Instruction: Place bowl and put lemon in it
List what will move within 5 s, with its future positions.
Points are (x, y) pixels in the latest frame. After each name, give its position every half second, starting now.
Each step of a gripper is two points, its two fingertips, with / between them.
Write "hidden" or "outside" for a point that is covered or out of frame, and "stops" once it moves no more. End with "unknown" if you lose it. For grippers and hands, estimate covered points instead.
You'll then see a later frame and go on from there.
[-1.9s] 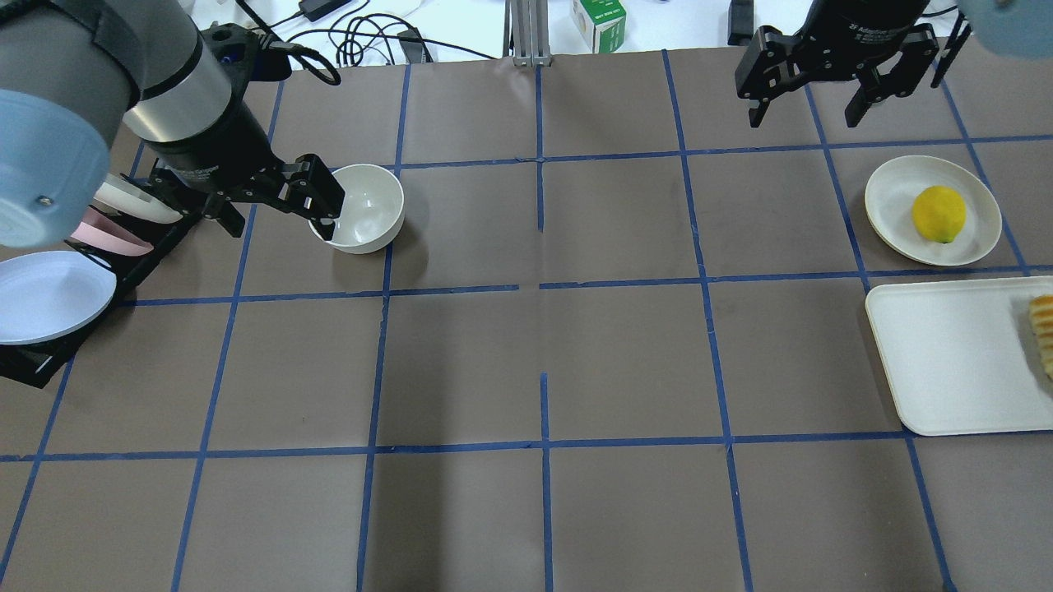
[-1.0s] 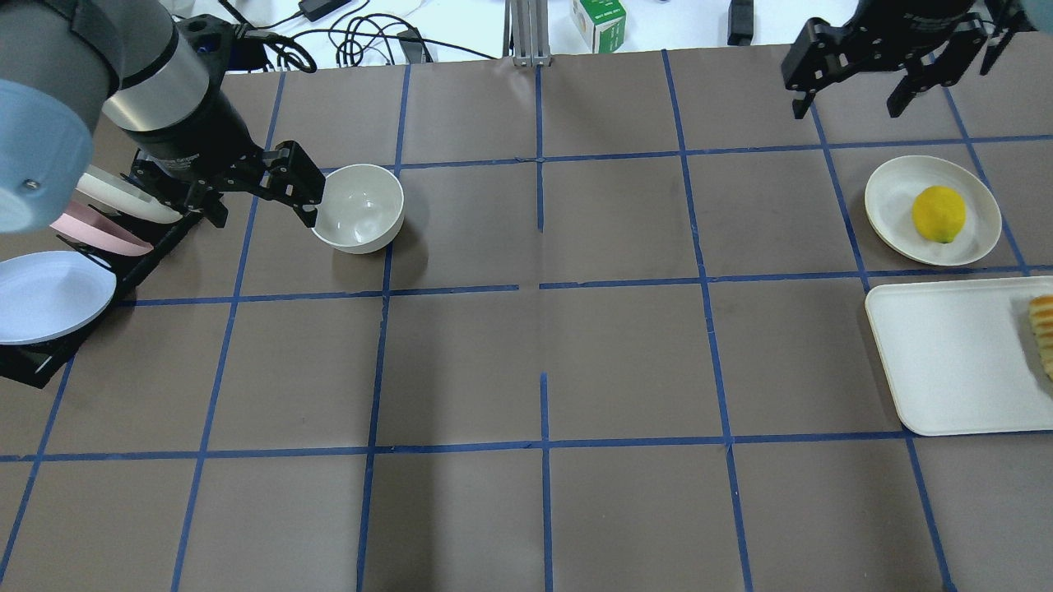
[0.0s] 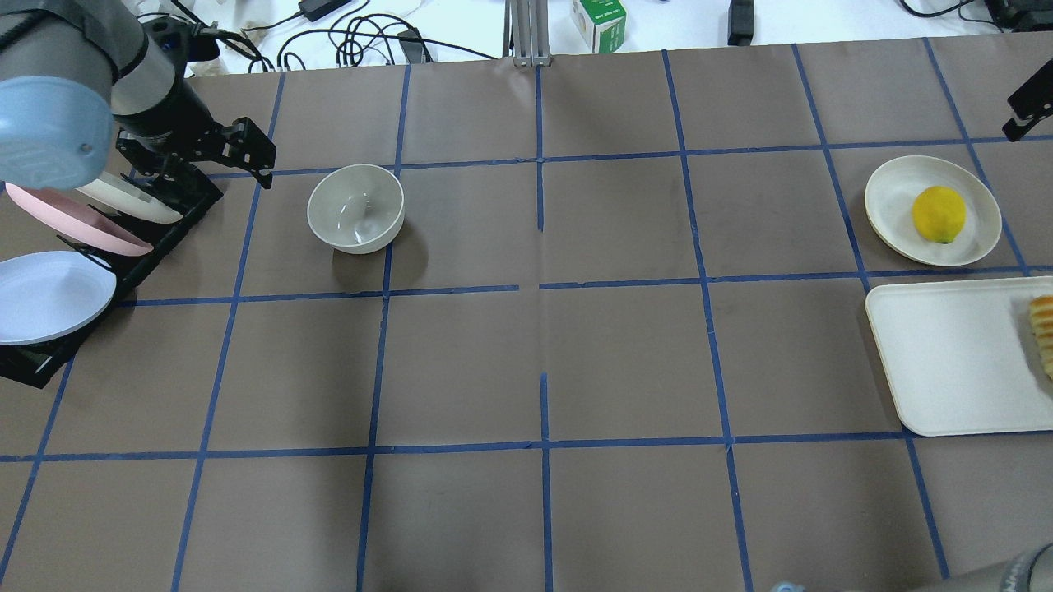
white bowl: (357, 209) (357, 209) (357, 209) (357, 209) (385, 192) (413, 175) (478, 194) (524, 233) (529, 244) stops
yellow lemon: (938, 214) (938, 214) (938, 214) (938, 214) (964, 195) (991, 175) (1024, 152) (972, 151) (865, 157) (747, 159) (649, 182)
robot's left gripper: (197, 187)/(266, 183) (235, 187)/(295, 182) (265, 204)/(320, 199) (297, 217)/(332, 213) (317, 208)/(317, 208) (358, 184)/(358, 184) (445, 209)/(445, 209) (480, 243)/(480, 243) (485, 254)/(485, 254) (467, 251)/(497, 246) (393, 206)/(456, 199)
robot's right gripper: (1010, 134)/outside (950, 168)/(1010, 158) (919, 197)/(971, 187) (913, 206)/(964, 197) (920, 208)/(954, 203) (953, 178)/(989, 173) (1014, 135)/outside (942, 146)/(996, 147) (822, 147)/(878, 150) (706, 148)/(760, 152) (634, 156)/(684, 157)

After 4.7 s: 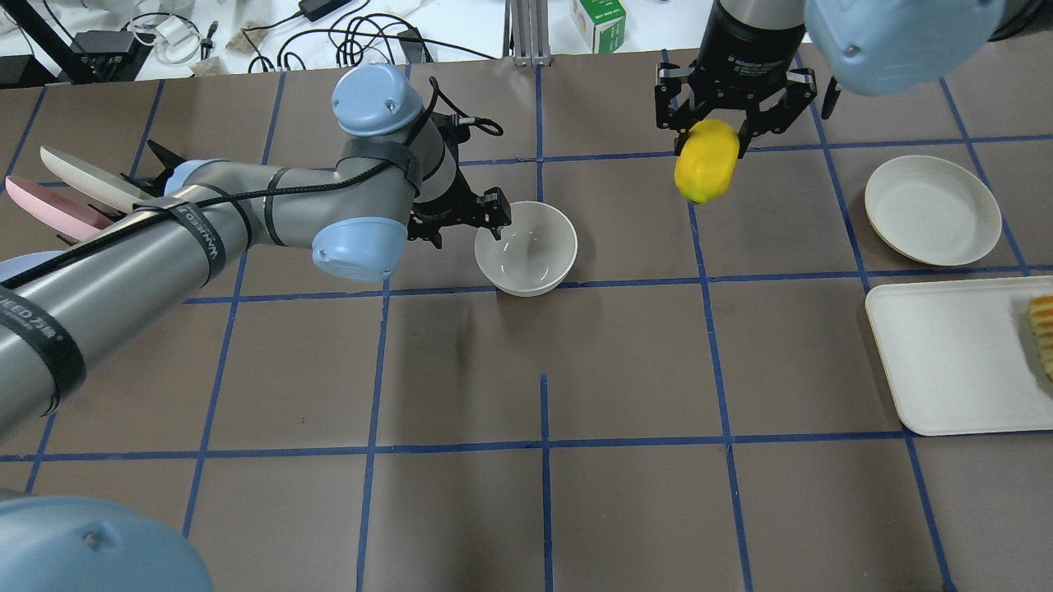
yellow lemon: (706, 159) (619, 194) (537, 227) (517, 256) stops
robot's left gripper: (445, 242)/(495, 234) (354, 184)/(423, 179) (288, 168)/(368, 163) (269, 184)/(354, 179) (266, 193)/(351, 188) (260, 195)/(347, 189) (259, 202)/(346, 196) (254, 212)/(342, 206) (220, 208)/(307, 200) stops
robot's right gripper: (681, 150)/(734, 153) (592, 172)/(639, 170) (517, 221)/(556, 216) (497, 250)/(534, 244) (496, 256)/(538, 248) (499, 214)/(561, 203) (595, 183)/(675, 176) (692, 192)/(781, 186) (707, 172)/(797, 167) (709, 178)/(799, 173) (709, 183)/(798, 178)

